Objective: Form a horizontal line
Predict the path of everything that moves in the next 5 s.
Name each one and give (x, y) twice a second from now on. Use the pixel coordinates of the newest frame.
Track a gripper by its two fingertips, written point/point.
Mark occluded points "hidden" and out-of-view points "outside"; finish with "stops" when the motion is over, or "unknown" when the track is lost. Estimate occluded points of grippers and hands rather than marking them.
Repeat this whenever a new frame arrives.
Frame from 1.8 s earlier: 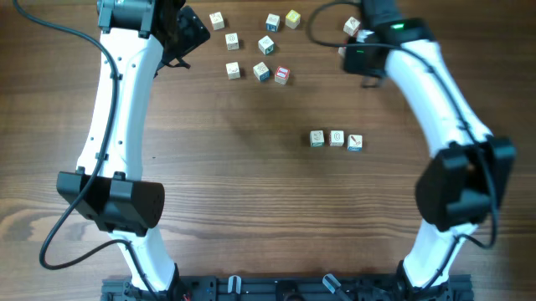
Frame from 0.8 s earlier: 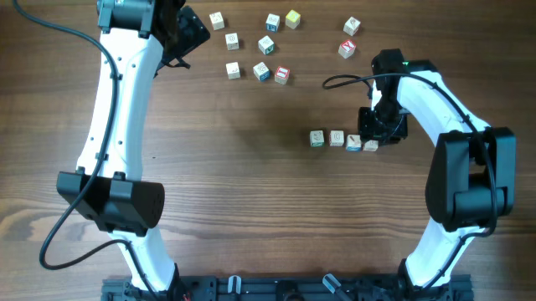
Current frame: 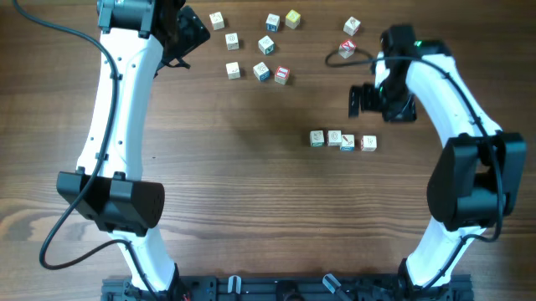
white block with green letter: (266, 45) (266, 45) (266, 45) (266, 45) (267, 45) (267, 45) (268, 44) hidden hidden (399, 116) (394, 134)
robot's right gripper: (351, 115)/(389, 119) (339, 24)/(376, 31) (267, 27)/(300, 25) (250, 43)/(281, 38) (253, 45)/(276, 40) (260, 45)/(273, 41) (264, 44)/(272, 41) (282, 23)/(291, 21) (388, 11)/(401, 11) (401, 90)/(414, 90) (389, 131)/(400, 133)

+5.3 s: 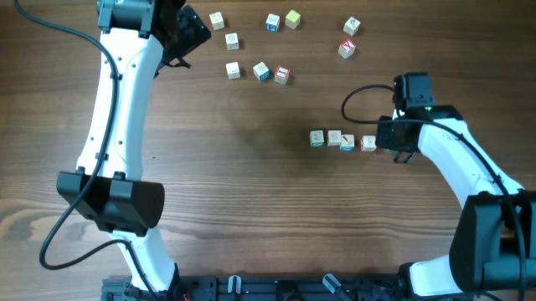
robot's left gripper: (156, 65)/(194, 39) (172, 98)/(210, 77) (194, 115)/(231, 98) (210, 119)/(247, 105) (210, 119)/(248, 105) (235, 113)/(260, 105) (264, 127)/(264, 127) (287, 131)/(287, 131) (292, 136)/(292, 136) (301, 138)/(301, 137) (304, 137)/(305, 136)
robot's right gripper: (387, 138)/(398, 140) (386, 133)/(397, 134) (385, 129)/(397, 131) (379, 130)/(397, 133) (374, 131)/(394, 135) (376, 129)/(390, 132) (409, 131)/(409, 131) (414, 141)/(414, 141) (401, 141)/(401, 141) (393, 143)/(393, 143) (397, 136)/(397, 136)

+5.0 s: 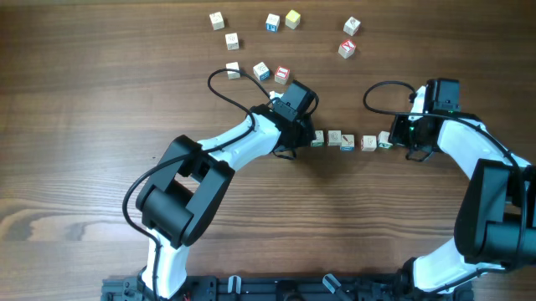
white block with green letter: (385, 140) (381, 139) (377, 139) (376, 139) (374, 139) (372, 140) (372, 140) (372, 140) hidden hidden hidden
robot's left gripper: (304, 137)/(305, 136) (305, 136)/(305, 136) (314, 142)/(315, 142) (316, 140)/(318, 140) (316, 140)/(318, 140) (315, 142)/(317, 141) (291, 135)/(293, 135) (255, 128)/(257, 126) stops
robot's right gripper: (397, 136)/(397, 136) (388, 133)/(388, 133) (385, 133)/(386, 133) (383, 132)/(383, 132) (379, 132)/(379, 132) (382, 133)/(386, 133) (401, 159)/(401, 159) (375, 182)/(375, 183) (344, 170)/(345, 170) (346, 158)/(346, 158) (349, 172)/(350, 172)

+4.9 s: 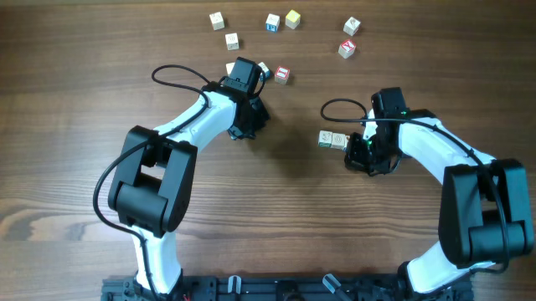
red-sided white block: hidden hidden hidden (361, 150) (358, 145) (354, 139) stops
robot's left gripper: (255, 128)/(259, 125) (255, 128)/(259, 125) (255, 128)/(259, 125) (255, 128)/(259, 125) (255, 128)/(259, 125) (255, 128)/(259, 125) (255, 128)/(259, 125) (267, 132)/(272, 130) stops
robot's right gripper: (348, 166)/(348, 166) (369, 171)/(369, 171) (371, 163)/(371, 163) (366, 158)/(366, 158) (363, 150)/(364, 150) (362, 145)/(363, 145) (379, 166)/(379, 167) (398, 137)/(399, 137) (384, 133)/(385, 133) (383, 126)/(384, 126) (376, 126)/(376, 126)

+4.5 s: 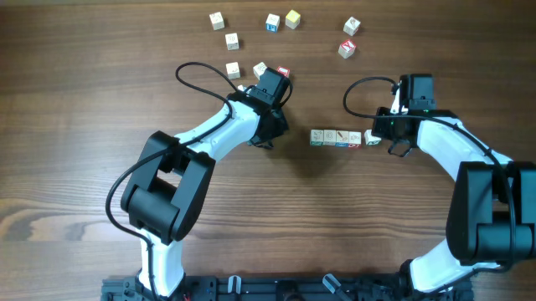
robot's right gripper: (383, 126)/(384, 126) (376, 126)/(376, 126) (375, 132)/(375, 132) (381, 144)/(381, 144) (368, 158)/(369, 159) (367, 154)/(367, 154) (364, 152)/(364, 153) (365, 162)/(365, 162) (391, 147)/(391, 147) (377, 142)/(377, 142) (373, 142)/(374, 142)

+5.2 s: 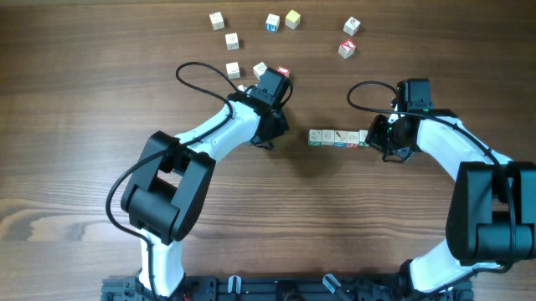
robot's left gripper: (270, 133)/(276, 130) (277, 132)/(280, 131) (297, 139)/(298, 139) (301, 140)/(303, 140) (307, 141)/(309, 140) (310, 142)/(312, 141) (310, 142)/(312, 141) (311, 141)/(312, 141) (306, 144)/(307, 143) (289, 136)/(289, 135) (287, 135)/(288, 134)
robot's right gripper: (374, 142)/(374, 142) (387, 138)/(387, 138) (388, 143)/(389, 143) (388, 145)/(389, 145) (388, 145)/(389, 145) (389, 145)/(389, 145) (381, 138)/(381, 138) (379, 138)/(379, 138) (383, 142)/(383, 142) (382, 125)/(382, 125) (375, 110)/(375, 110)

